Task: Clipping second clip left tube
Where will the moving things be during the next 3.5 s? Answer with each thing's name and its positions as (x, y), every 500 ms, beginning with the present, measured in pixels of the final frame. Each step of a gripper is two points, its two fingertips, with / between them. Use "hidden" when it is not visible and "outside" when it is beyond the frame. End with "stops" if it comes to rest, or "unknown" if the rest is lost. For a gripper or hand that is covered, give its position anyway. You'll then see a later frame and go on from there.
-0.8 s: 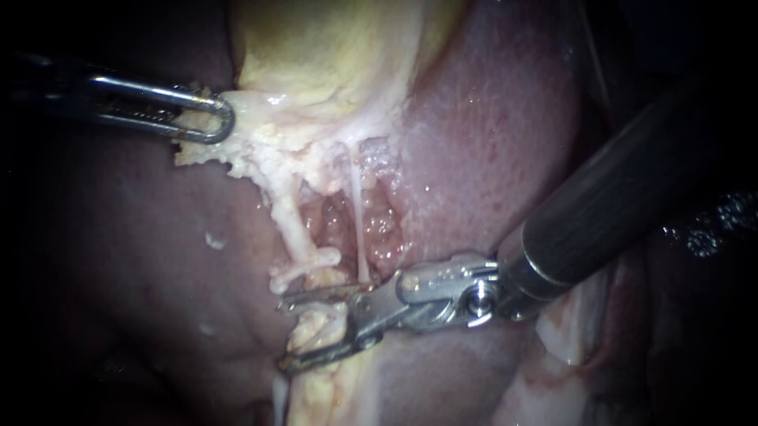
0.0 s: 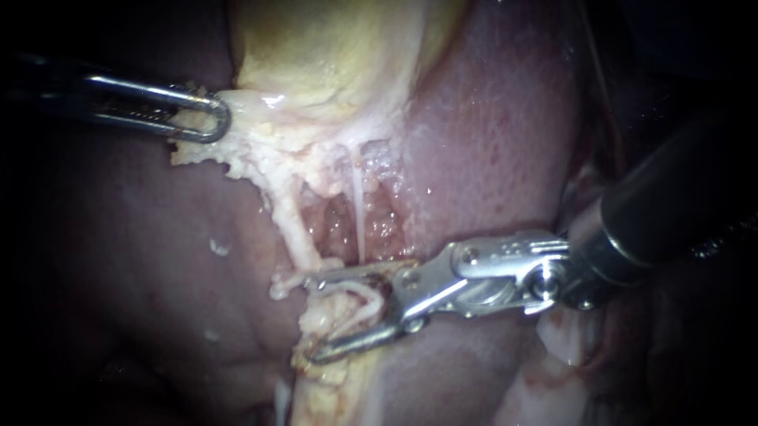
white surgical clip: (348, 309) (362, 291) (376, 272) (369, 265) (341, 268) (314, 275) (300, 288) (297, 307)
pale thick tissue tube: (296, 239) (296, 240) (296, 241) (295, 241) (293, 241) (288, 241) (284, 246) (282, 257)
right gripper: (306, 283)/(307, 359) (319, 267)/(322, 337) (333, 250)/(337, 316) (327, 245)/(333, 306) (301, 247)/(306, 307) (274, 252)/(276, 313) (256, 267)/(260, 326) (246, 291)/(252, 344)

